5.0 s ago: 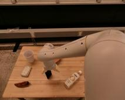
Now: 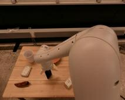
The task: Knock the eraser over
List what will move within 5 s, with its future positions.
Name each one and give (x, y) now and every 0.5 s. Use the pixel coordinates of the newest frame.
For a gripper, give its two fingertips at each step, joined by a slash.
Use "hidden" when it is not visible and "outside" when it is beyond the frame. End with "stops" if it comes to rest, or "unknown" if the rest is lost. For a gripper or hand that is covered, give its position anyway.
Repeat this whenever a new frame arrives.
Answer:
robot's right gripper: (42, 73)/(56, 69) (42, 73)/(56, 69) (42, 73)/(56, 68) (42, 73)/(56, 68) (42, 73)/(56, 68) (42, 73)/(56, 68) (42, 73)/(55, 68) (42, 73)/(55, 67) (41, 73)/(54, 67) (39, 72)/(52, 66) (39, 72)/(52, 66)

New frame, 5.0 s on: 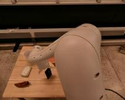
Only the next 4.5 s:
robot's right gripper: (39, 72)/(52, 66) (39, 72)/(52, 66) (39, 72)/(51, 66) (38, 73)/(51, 66) (38, 73)/(51, 66) (37, 73)/(50, 66) (37, 74)/(50, 66) (37, 74)/(50, 66) (37, 74)/(50, 66) (37, 76)/(49, 68)

